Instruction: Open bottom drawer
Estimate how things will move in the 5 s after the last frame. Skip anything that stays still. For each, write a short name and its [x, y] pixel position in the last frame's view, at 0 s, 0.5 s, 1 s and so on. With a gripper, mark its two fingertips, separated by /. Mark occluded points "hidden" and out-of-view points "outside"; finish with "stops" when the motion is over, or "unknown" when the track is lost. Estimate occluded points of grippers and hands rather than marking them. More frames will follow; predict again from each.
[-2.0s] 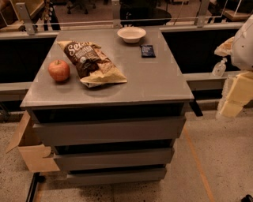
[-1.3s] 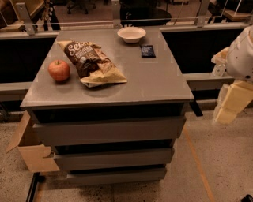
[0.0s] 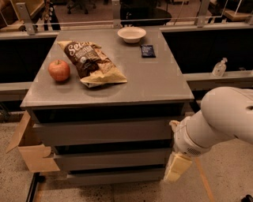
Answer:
robot gripper with yellow fingers: [170, 123]/[168, 181] [166, 140]/[164, 196] [159, 157]/[158, 200] [151, 169]/[151, 200] [146, 172]/[145, 200] [145, 174]/[144, 200] [142, 176]/[141, 200] [138, 176]/[137, 200] [136, 173]/[136, 200] [136, 173]/[136, 200] [136, 170]/[136, 200]

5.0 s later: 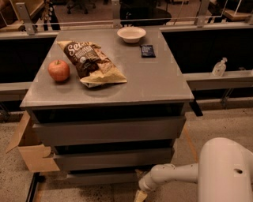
grey drawer: [117, 176] [117, 176] [117, 176] [117, 176] [117, 176] [117, 176] [117, 178] [117, 179] [117, 181] stops
robot gripper with yellow fingers: [136, 170]/[136, 200] [137, 169]/[135, 200] [137, 167]/[134, 199] [136, 166]/[133, 195] [135, 167]/[130, 190] [133, 169]/[129, 184] [132, 170]/[130, 181] [132, 172]/[130, 183] [131, 175]/[130, 187] [132, 177]/[130, 189] [132, 179]/[131, 191]

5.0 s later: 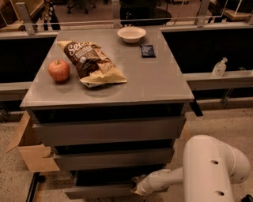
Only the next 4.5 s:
grey drawer: [117, 183] [118, 186] [118, 189] [118, 190] stops
robot gripper with yellow fingers: [132, 179]/[131, 191] [135, 186]/[133, 197] [137, 195]/[136, 200] [137, 196]/[136, 200] [137, 198]/[136, 200] [137, 199]/[136, 200] [138, 197]/[138, 200] [141, 189]/[140, 200] [145, 183]/[145, 200] [160, 182]/[160, 200]

